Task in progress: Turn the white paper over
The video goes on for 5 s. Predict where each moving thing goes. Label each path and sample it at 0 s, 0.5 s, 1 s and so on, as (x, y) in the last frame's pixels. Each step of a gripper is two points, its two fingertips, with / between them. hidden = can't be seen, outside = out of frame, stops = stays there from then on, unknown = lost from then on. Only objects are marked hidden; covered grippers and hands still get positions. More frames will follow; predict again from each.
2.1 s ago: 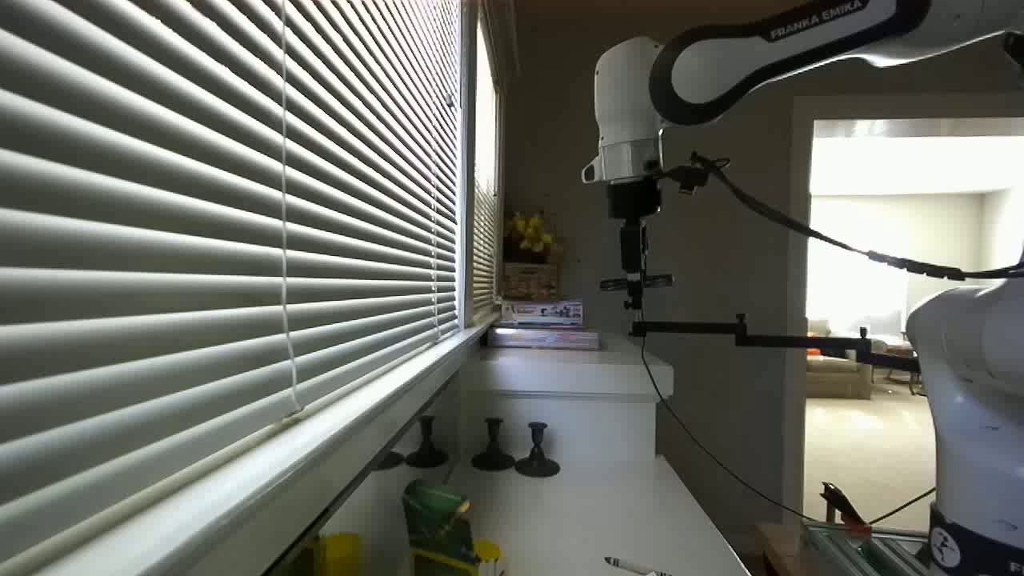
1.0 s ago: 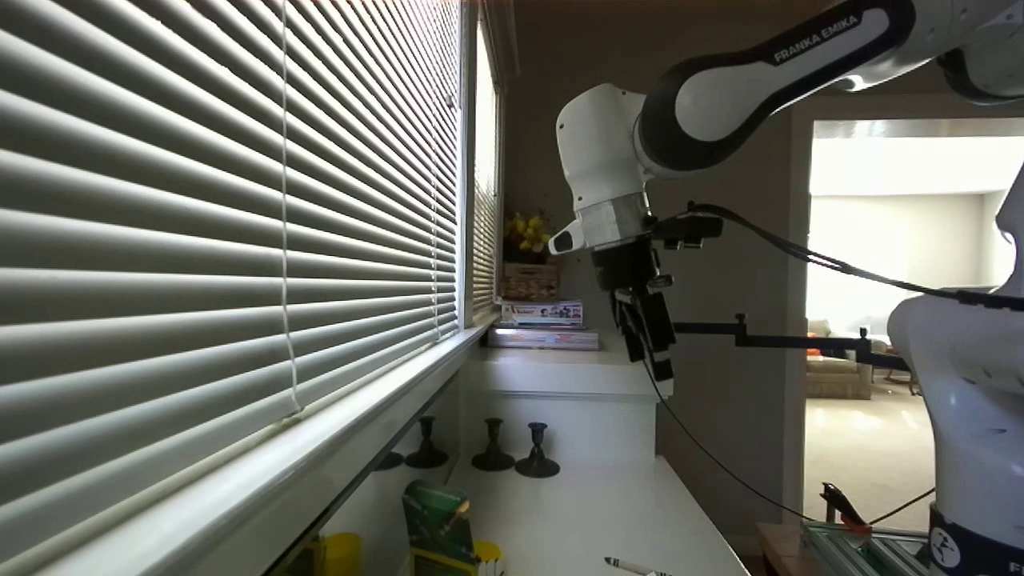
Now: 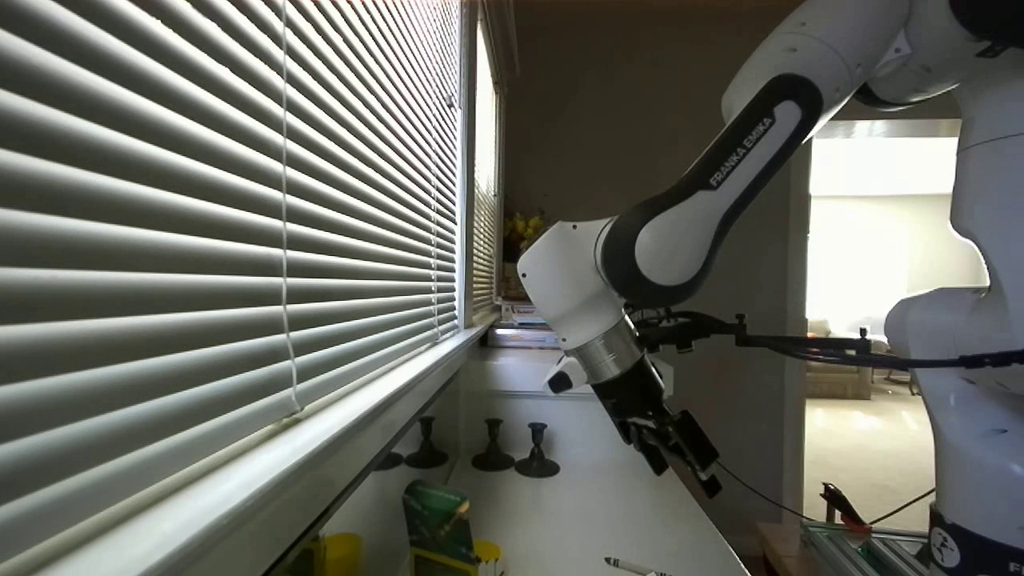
gripper: (662, 469)/(710, 491) (657, 506)/(706, 519) (621, 510)/(663, 529) (629, 523)/(676, 540) (638, 538)/(683, 551) (628, 548)/(668, 561) (625, 567)/outside outside outside stops

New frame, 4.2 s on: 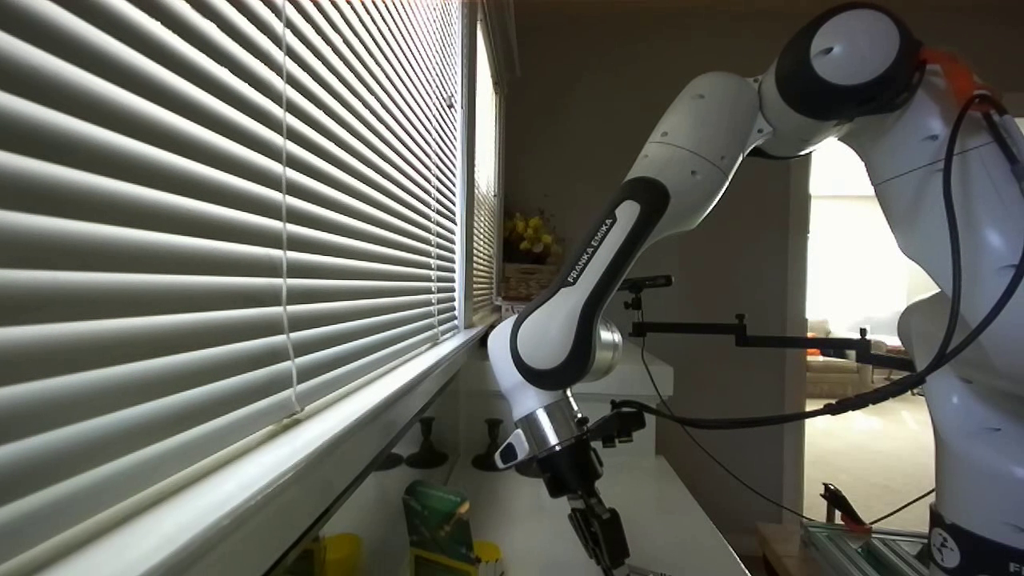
white paper sheet: hidden hidden hidden hidden hidden (635, 573) (625, 570) (609, 566) (619, 568) (629, 571) (616, 571)
gripper: outside outside outside outside outside outside (587, 527)/(588, 527) (603, 520)/(603, 520) (668, 562)/(669, 563) outside outside

